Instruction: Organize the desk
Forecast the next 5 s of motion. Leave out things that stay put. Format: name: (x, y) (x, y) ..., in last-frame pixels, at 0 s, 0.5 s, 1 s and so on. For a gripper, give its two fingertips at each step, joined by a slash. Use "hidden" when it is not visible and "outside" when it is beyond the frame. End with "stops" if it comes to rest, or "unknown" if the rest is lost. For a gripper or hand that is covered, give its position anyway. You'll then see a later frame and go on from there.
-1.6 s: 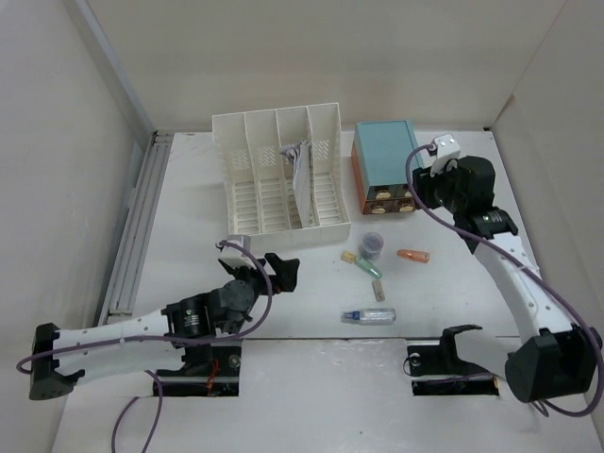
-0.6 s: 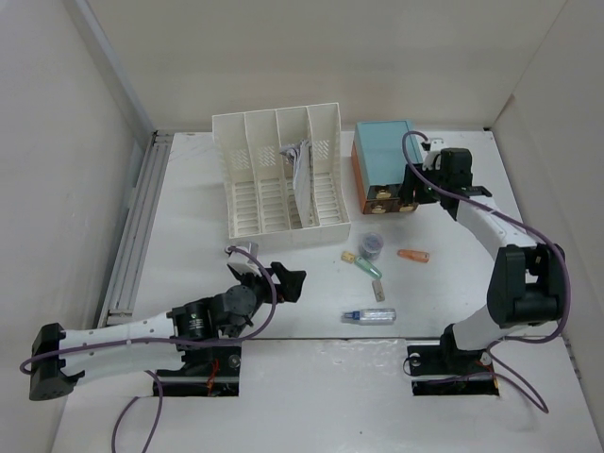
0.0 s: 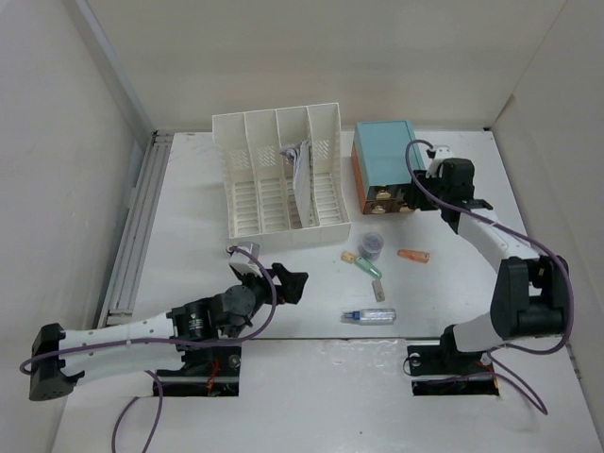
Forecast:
round clear clip container: (371, 245) (371, 245) (371, 245) (371, 245) (371, 245) (371, 245) (372, 242) (376, 223) hidden hidden hidden
robot's left gripper: (275, 269)/(306, 272) (285, 270)/(316, 276) (287, 268)/(318, 274) (305, 259)/(338, 265) (299, 258)/(329, 263) (296, 261)/(326, 266) (291, 262)/(320, 266) (289, 262)/(319, 267) stops
robot's right gripper: (405, 197)/(418, 196) (410, 218)/(423, 217) (399, 225)/(425, 222) (367, 233)/(386, 216) (361, 249)/(380, 233) (362, 247)/(378, 235) (364, 248)/(378, 237) (362, 223)/(376, 207) (397, 188)/(417, 177) (404, 191)/(425, 182) (403, 197)/(430, 185)

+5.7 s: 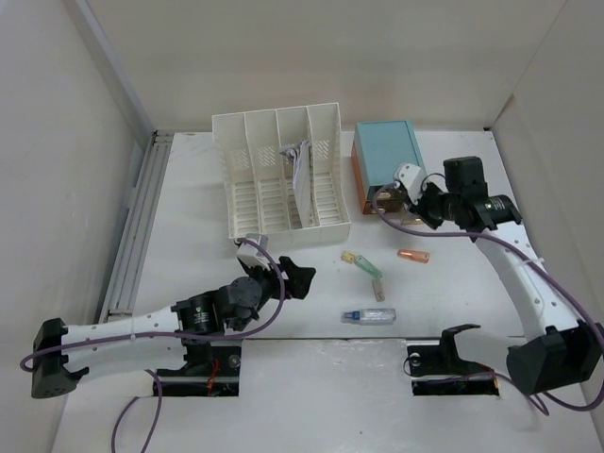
clear drawer with gold handle: (416, 213) (414, 211) (409, 208) stops
clear drawer with gold handle: (383, 193) (383, 193) (383, 193) (383, 193) hidden (383, 193) hidden hidden (385, 201) (386, 206) (386, 209)
robot's left gripper: (284, 264)/(313, 268) (285, 264)/(314, 268) (309, 260)/(338, 262) (381, 217)/(395, 218) (392, 204)/(409, 202) (375, 209)/(392, 203) (377, 198)/(394, 191) (381, 198)/(391, 194) (381, 200)/(391, 195) (386, 221)/(397, 217) (378, 240)/(408, 233)
robot's right gripper: (415, 211)/(415, 211) (423, 225)/(423, 225) (417, 202)/(417, 202) (423, 194)/(434, 182) (430, 177)/(430, 177) (433, 177)/(434, 176) (432, 179)/(433, 178) (434, 180)/(437, 178) stops

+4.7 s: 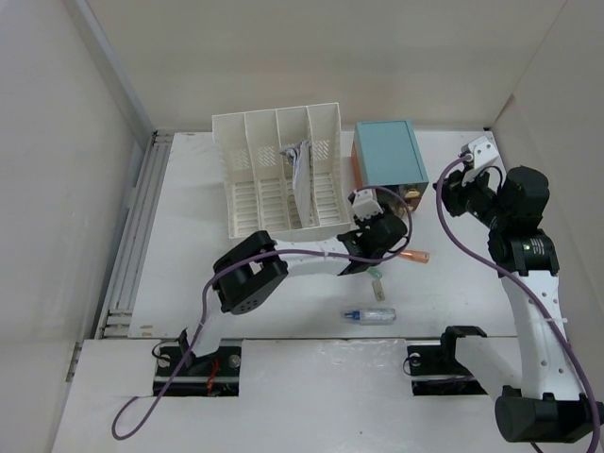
clear bottle with blue cap: (370, 316) (370, 316) (370, 316) (370, 316) (370, 316) (370, 316) (370, 316) (369, 313) hidden (391, 196) (386, 195)
robot's left gripper: (386, 225)/(397, 221) (386, 245)/(412, 241) (318, 254)/(329, 257) (269, 265)/(296, 274) (270, 270)/(299, 280) (264, 270)/(293, 279) (263, 270)/(293, 280) (260, 269)/(288, 278) (261, 270)/(290, 279) (266, 271)/(296, 281) (267, 270)/(297, 280)
robot's right gripper: (434, 182)/(437, 180) (430, 186)/(447, 176) (423, 220)/(428, 206) (378, 292)/(367, 275) (360, 314)/(352, 297) (362, 319)/(355, 303) (360, 328)/(354, 312) (355, 317)/(354, 310) (340, 259)/(338, 250) (372, 187)/(375, 179) (366, 186)/(367, 179)

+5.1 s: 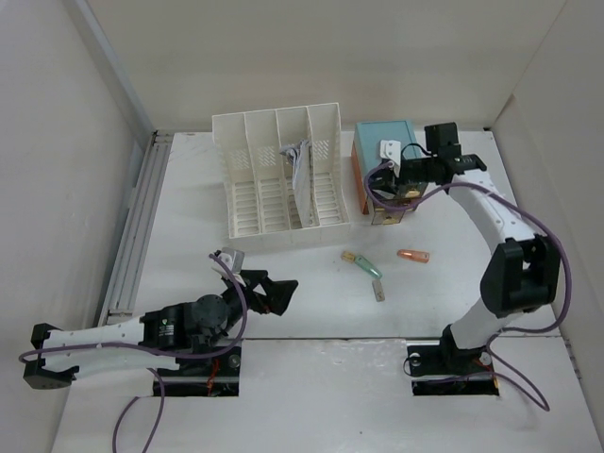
clear bottle with blue cap: (385, 195) (385, 203) (386, 204) (387, 206) (387, 207) (386, 210) (386, 210) hidden hidden hidden hidden
clear drawer with gold handle: (386, 209) (386, 209) (387, 211) (388, 212) (388, 212) (388, 212) (388, 211) (386, 205) (384, 197) stops
robot's left gripper: (267, 270)/(296, 280) (265, 270)/(294, 280) (265, 270)/(294, 280) (266, 270)/(296, 280) (265, 270)/(295, 280) (265, 270)/(294, 280) (265, 270)/(294, 280) (264, 269)/(294, 279) (265, 270)/(294, 279) (310, 283)/(320, 286) (376, 245)/(404, 247)
robot's right gripper: (367, 185)/(367, 178) (375, 203)/(372, 196) (392, 207)/(387, 189) (375, 218)/(375, 218) (372, 215)/(372, 215) (378, 204)/(378, 204) (369, 226)/(369, 226) (384, 228)/(384, 228) (384, 202)/(384, 202) (387, 213)/(401, 181) (417, 174)/(424, 170)

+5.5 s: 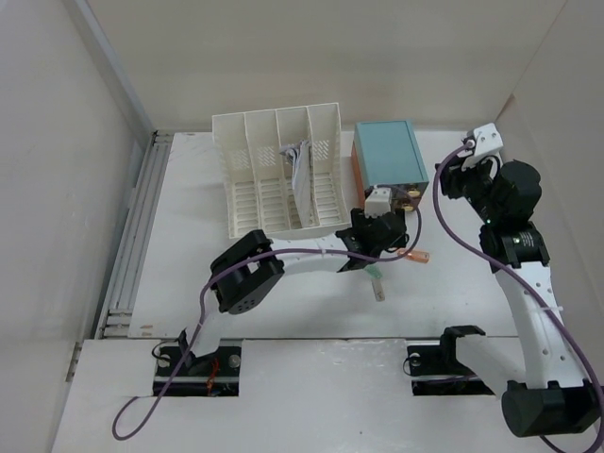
robot's left gripper: (372, 230)/(399, 231) (368, 217)/(395, 218) (362, 217)/(385, 217) (360, 214)/(381, 214) (368, 213)/(388, 212) (371, 208)/(390, 207) (370, 210)/(384, 210) (371, 213)/(382, 213) (375, 232)/(387, 231) (366, 239)/(399, 240) (348, 232)/(350, 232)
robot's right gripper: (437, 162)/(449, 158) (437, 165)/(449, 161) (441, 164)/(453, 161) (442, 165)/(454, 161) (442, 165)/(454, 161) (442, 165)/(454, 161) (443, 165)/(455, 162) (443, 165)/(455, 162) (443, 165)/(455, 162) (443, 166)/(456, 162) (440, 178)/(440, 178)

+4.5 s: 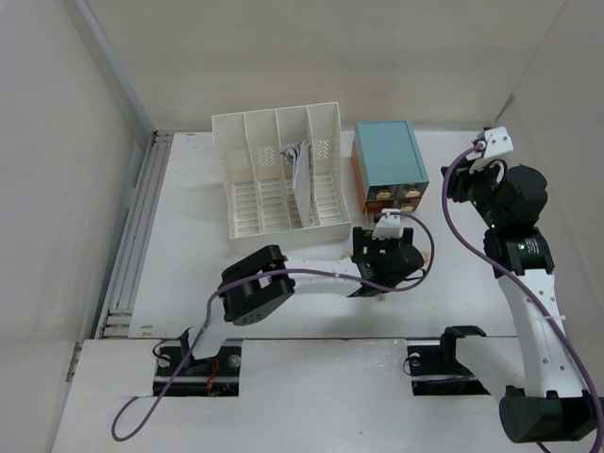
robot's left gripper: (366, 239)/(399, 240) (348, 232)/(350, 232) (267, 262)/(293, 266) (273, 272)/(293, 276) (267, 272)/(286, 275) (266, 272)/(284, 275) (266, 273)/(284, 276) (274, 276)/(293, 281) (286, 279)/(306, 286) (291, 280)/(303, 285) (308, 293)/(334, 305)
robot's right gripper: (443, 166)/(456, 162) (440, 178)/(440, 178) (374, 258)/(371, 237) (345, 257)/(349, 246) (345, 264)/(351, 254) (345, 262)/(350, 254) (346, 240)/(347, 237) (375, 199)/(377, 197) (383, 206)/(386, 203) (376, 209)/(379, 203) (388, 267)/(382, 257)

